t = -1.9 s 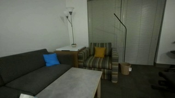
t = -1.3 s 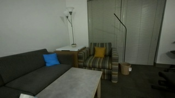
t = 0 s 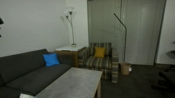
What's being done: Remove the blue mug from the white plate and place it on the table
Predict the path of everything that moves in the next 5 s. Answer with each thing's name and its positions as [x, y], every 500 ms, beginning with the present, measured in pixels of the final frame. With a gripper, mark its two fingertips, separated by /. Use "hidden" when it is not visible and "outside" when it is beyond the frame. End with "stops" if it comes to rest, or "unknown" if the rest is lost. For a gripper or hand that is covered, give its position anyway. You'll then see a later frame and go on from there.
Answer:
gripper: outside [15, 49]/outside [19, 52]/outside [27, 63]/[6, 74] [31, 78]/[12, 90] [34, 87]/outside [33, 86]/[15, 97] [33, 93]/outside outside outside outside

